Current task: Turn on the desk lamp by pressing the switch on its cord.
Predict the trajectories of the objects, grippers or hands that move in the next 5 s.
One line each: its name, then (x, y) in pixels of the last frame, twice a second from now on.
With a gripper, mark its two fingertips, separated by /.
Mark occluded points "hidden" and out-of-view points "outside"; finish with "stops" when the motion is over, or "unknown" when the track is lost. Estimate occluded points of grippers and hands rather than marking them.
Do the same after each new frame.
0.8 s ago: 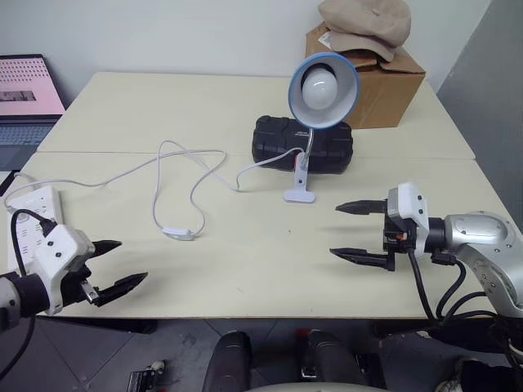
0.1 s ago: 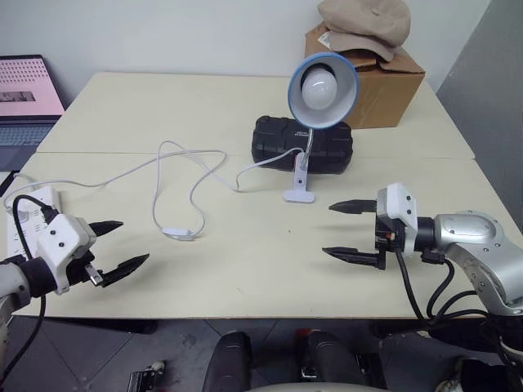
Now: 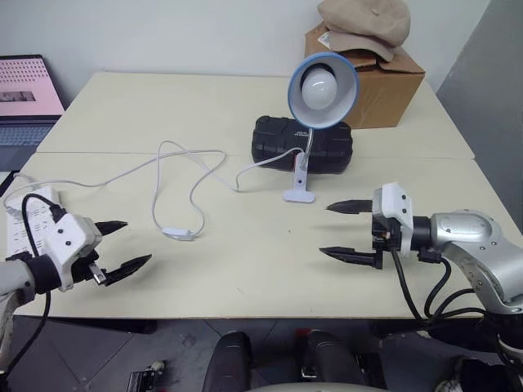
white inline cord switch: (178, 234) (178, 234) (181, 232) (194, 240) (237, 229) (273, 224) (281, 229) stops
left gripper: (128, 223)/(152, 255) (161, 205)/(173, 238) (173, 219)/(178, 238) (187, 235)/(189, 247) (227, 226)/(231, 238) (263, 220)/(266, 232) (272, 225)/(274, 237) stops
right gripper: (325, 208)/(319, 249) (313, 216)/(306, 258) (315, 218)/(306, 260) (314, 217)/(306, 261) (315, 212)/(308, 257) (303, 209)/(297, 253) (287, 211)/(284, 254) (281, 218)/(280, 250) (281, 223)/(282, 241) stops

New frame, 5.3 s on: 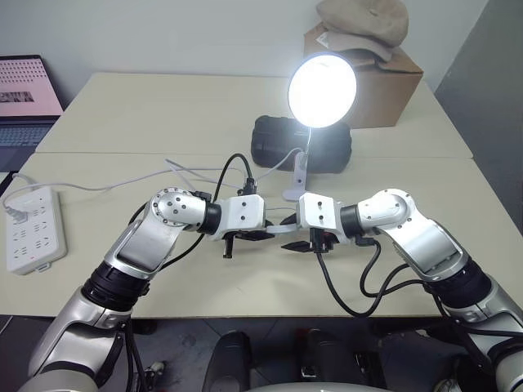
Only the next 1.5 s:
left gripper: (274, 225)/(275, 236) (266, 224)/(267, 234) (257, 212)/(258, 235) (244, 199)/(245, 238)
right gripper: (279, 223)/(280, 247) (293, 211)/(292, 234) (306, 217)/(303, 241) (312, 215)/(307, 237)

